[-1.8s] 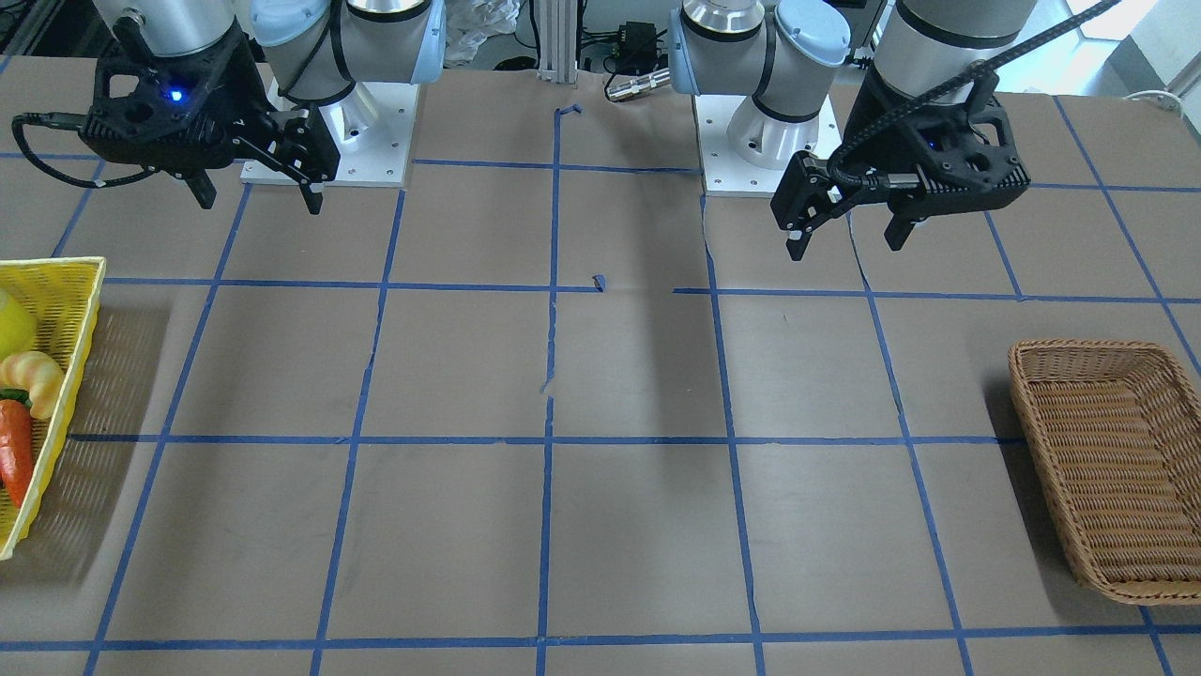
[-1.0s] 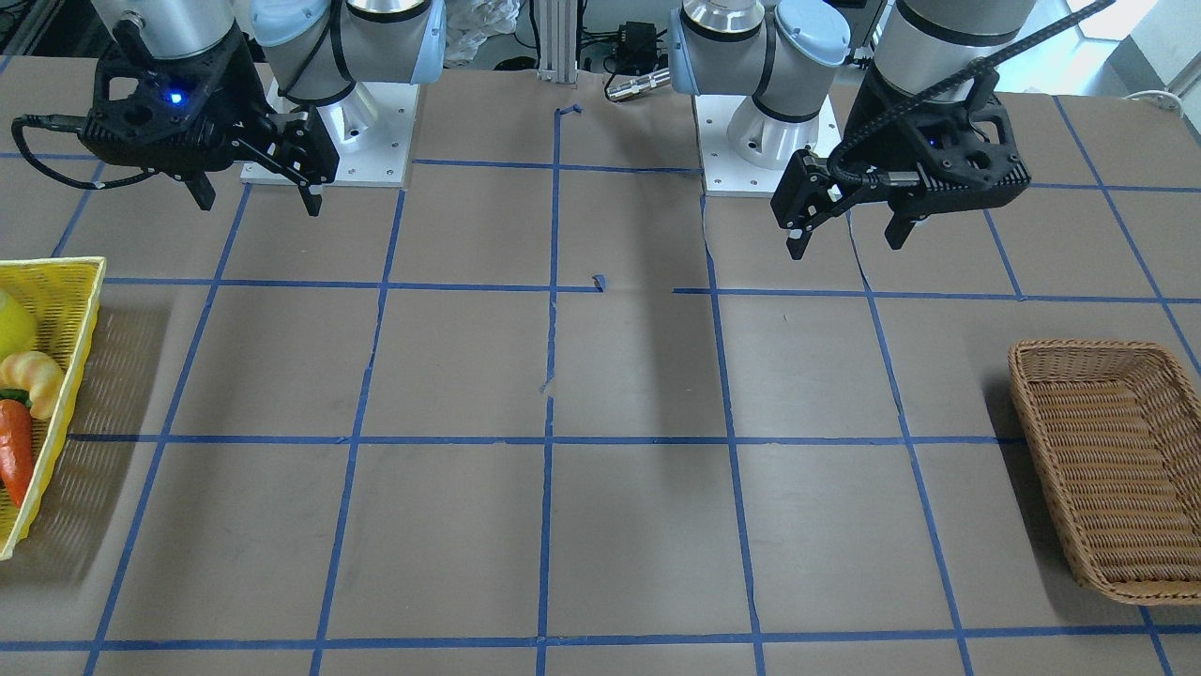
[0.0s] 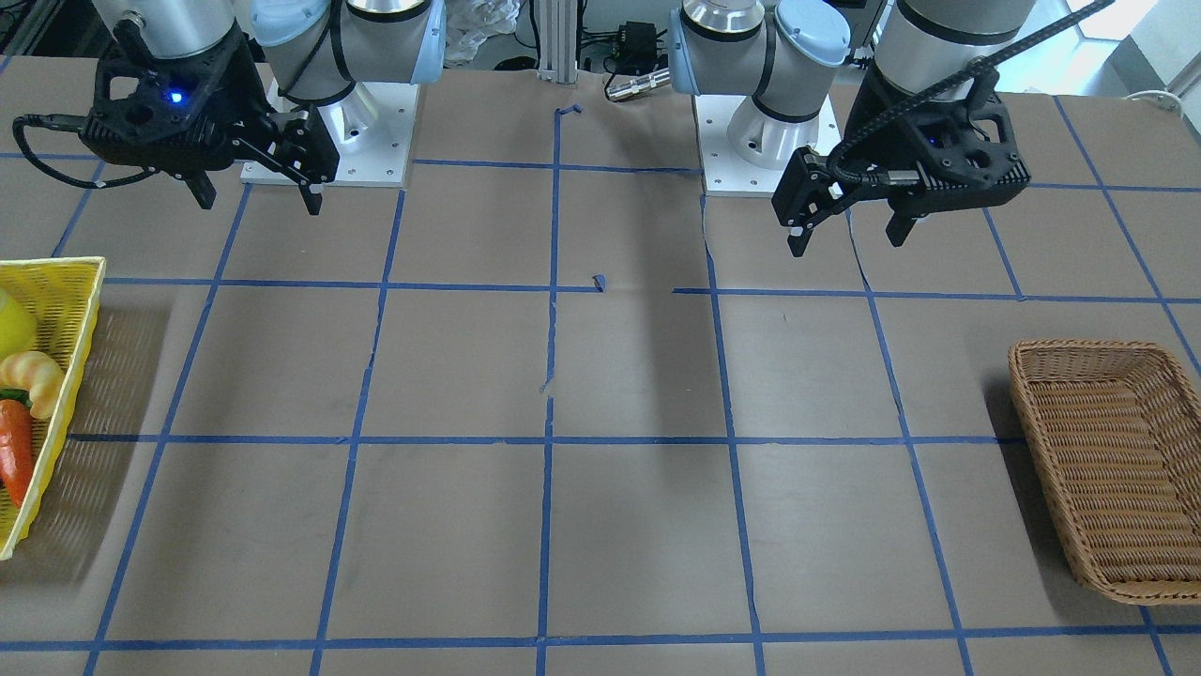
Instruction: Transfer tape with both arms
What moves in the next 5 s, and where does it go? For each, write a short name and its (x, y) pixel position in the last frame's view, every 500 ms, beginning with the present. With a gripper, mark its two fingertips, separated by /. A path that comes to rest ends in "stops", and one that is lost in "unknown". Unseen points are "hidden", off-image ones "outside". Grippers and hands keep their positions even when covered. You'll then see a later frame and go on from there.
robot's right gripper: (312, 209)/(215, 203) (312, 208)/(215, 203) (312, 209)/(215, 203) (311, 210)/(214, 204) (234, 232)/(134, 222) (27, 272)/outside outside outside outside outside outside

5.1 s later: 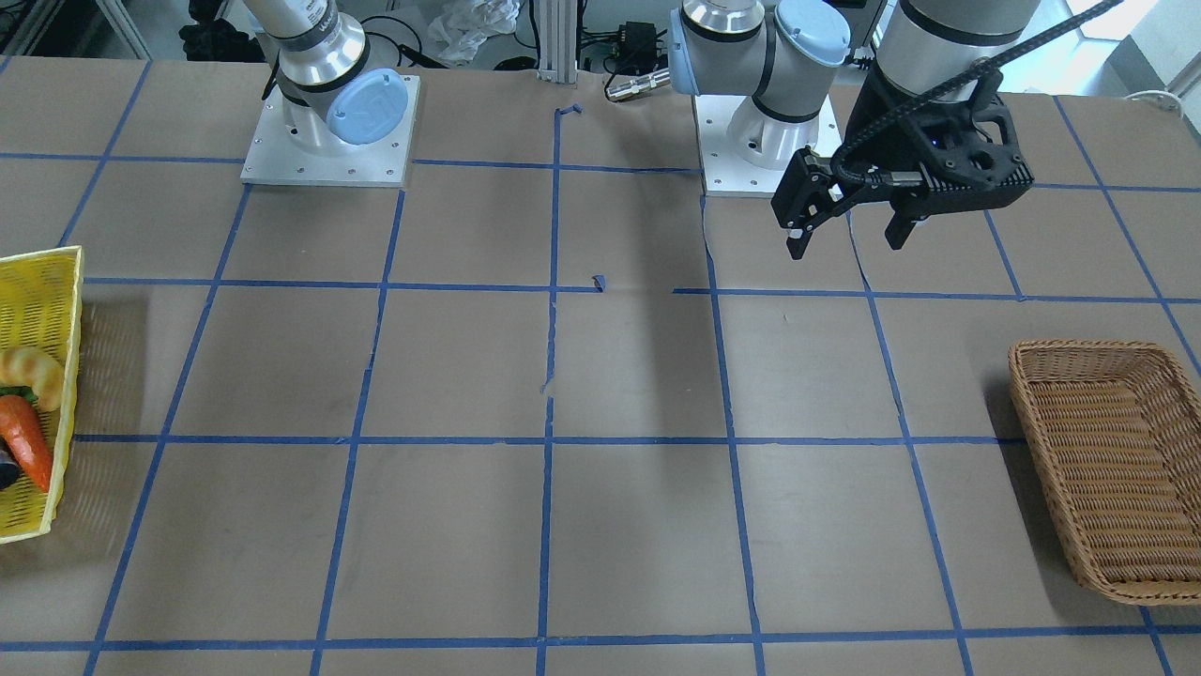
yellow tape roll: hidden hidden hidden (411, 434) (455, 436) (503, 439) (542, 441) stops
robot's left gripper: (886, 242)/(797, 252) (887, 241)/(798, 250) (888, 240)/(799, 250) (894, 238)/(805, 249) (893, 239)/(804, 249) (897, 240)/(807, 251) (894, 242)/(804, 251) (874, 263)/(786, 270) (738, 352)/(660, 350) (639, 416)/(567, 409) (610, 444)/(545, 434)
robot's right gripper: outside outside (219, 407)/(209, 394) (419, 460)/(412, 446) (513, 473)/(508, 458) (551, 471)/(546, 456) (556, 472)/(549, 451) (503, 469)/(473, 415) (293, 375)/(227, 329) (273, 285)/(189, 256) (350, 241)/(258, 231)

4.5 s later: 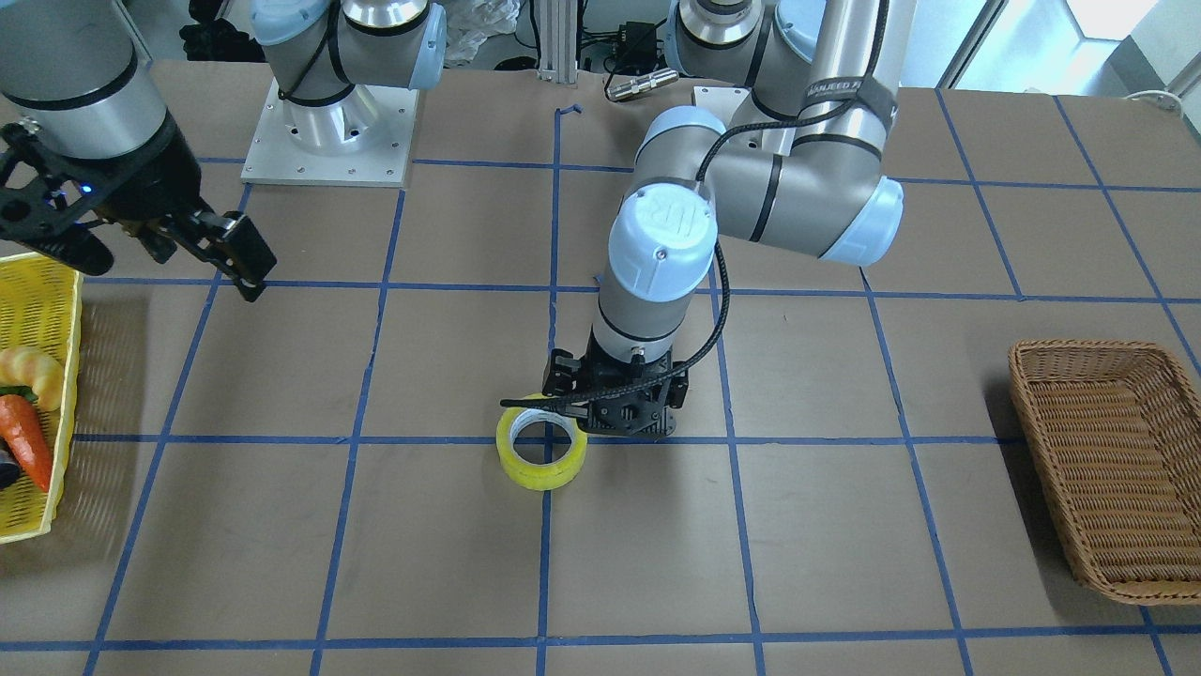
yellow tape roll: (540, 445) (548, 447) (555, 450) (651, 461) (822, 468) (970, 453) (1117, 439) (1126, 445) (1116, 453) stops
robot's left gripper: (643, 412)/(570, 406) (612, 442)/(545, 433) (589, 446)/(565, 443) (670, 459)/(652, 458) (921, 474)/(901, 474) (1116, 442)/(1097, 440) (1185, 441)/(1168, 439) (1161, 463)/(1137, 459) (1195, 454)/(1129, 444) (1096, 390)/(1014, 386) (918, 301)/(825, 303)
robot's right gripper: (258, 290)/(177, 256) (348, 242)/(256, 233) (354, 233)/(260, 225) (350, 231)/(255, 227) (348, 233)/(253, 230) (349, 234)/(253, 231) (345, 235)/(250, 230) (340, 237)/(244, 231) (338, 237)/(243, 231) (337, 234)/(241, 230) (338, 220)/(241, 224)

